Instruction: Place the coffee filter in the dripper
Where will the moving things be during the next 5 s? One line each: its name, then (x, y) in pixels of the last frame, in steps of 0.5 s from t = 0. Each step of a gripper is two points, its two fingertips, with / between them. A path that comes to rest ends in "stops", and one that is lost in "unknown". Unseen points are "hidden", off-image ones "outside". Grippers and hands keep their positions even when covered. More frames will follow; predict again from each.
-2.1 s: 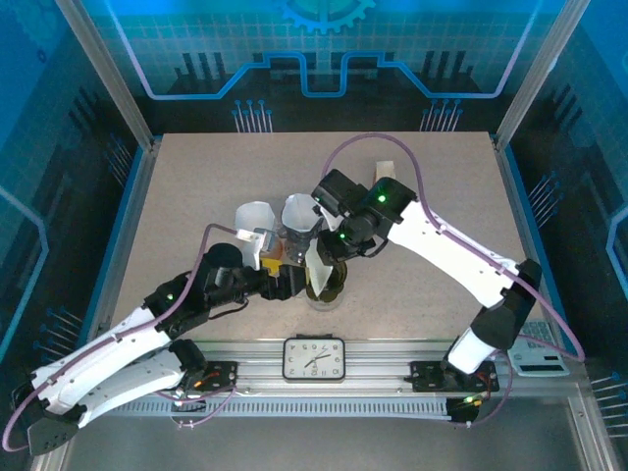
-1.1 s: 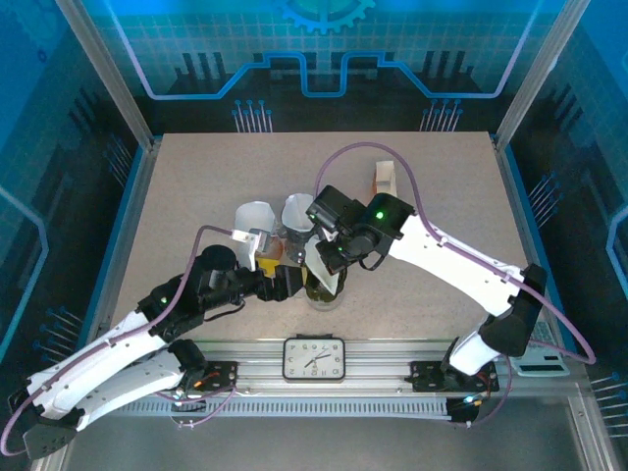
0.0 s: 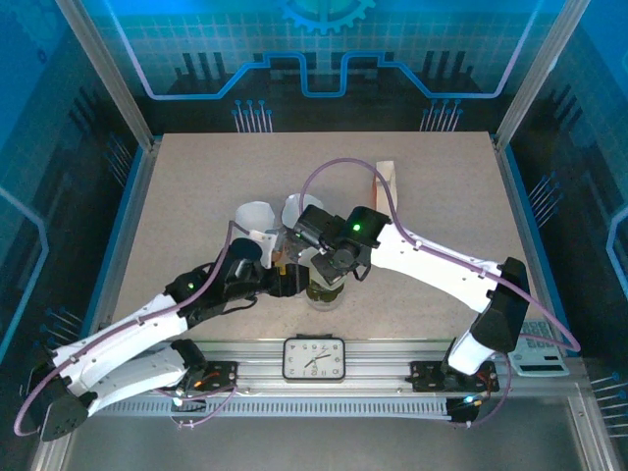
robot's right gripper: (335, 264)/(336, 264) (334, 266)/(335, 266) (325, 268)/(341, 257) (336, 264)/(357, 252) (334, 271)/(355, 258) (331, 277)/(353, 263) (332, 259)/(355, 247) (341, 257)/(347, 255) (342, 258)/(343, 258) (325, 263)/(348, 251) (324, 269)/(346, 257)

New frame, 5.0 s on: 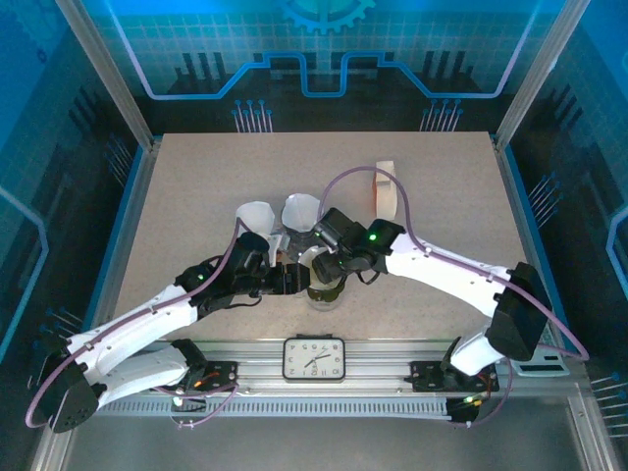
robot's left gripper: (294, 277)/(311, 277) (294, 277)/(310, 276) (287, 260)/(306, 258) (296, 261)/(309, 260) (294, 260)/(306, 259) (298, 261)/(308, 260) (297, 264)/(305, 264) (296, 265)/(305, 264) stops

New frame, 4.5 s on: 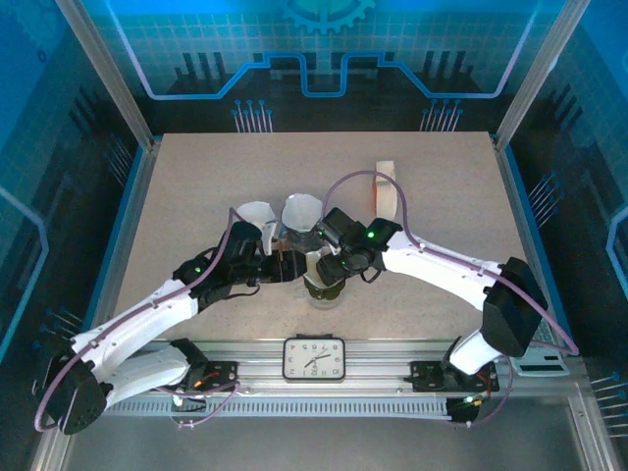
robot's left gripper: (293, 265)/(308, 264) (294, 267)/(310, 265) (295, 268)/(309, 267) (295, 269)/(309, 267) (295, 269)/(309, 267) (294, 269)/(310, 267) (292, 267)/(310, 264) (264, 250)/(290, 246) (219, 237)/(250, 225) (195, 231)/(222, 209) (171, 225)/(199, 203)
robot's right gripper: (328, 273)/(350, 261) (328, 274)/(350, 262) (328, 274)/(350, 262) (328, 269)/(351, 257) (330, 254)/(354, 243) (332, 250)/(357, 239) (343, 254)/(368, 245) (349, 259)/(376, 250) (354, 264)/(382, 253) (358, 268)/(386, 257) (361, 263)/(395, 251)

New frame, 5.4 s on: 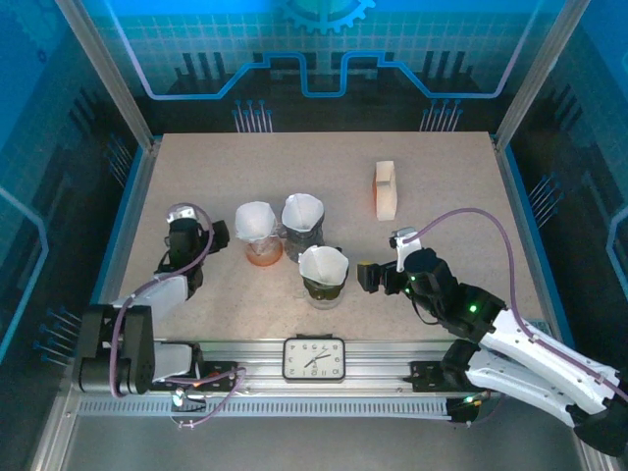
robot's left gripper: (184, 235)/(217, 226) (189, 225)/(222, 218) (192, 223)/(224, 217) stops
robot's right gripper: (363, 262)/(397, 252) (367, 261)/(401, 252) (370, 261)/(404, 252) (371, 262)/(406, 253) (371, 263)/(406, 254) (373, 261)/(408, 253) (378, 256)/(415, 249) (415, 230)/(454, 232) (421, 225)/(457, 227) (410, 218)/(444, 216) (410, 220)/(444, 218)

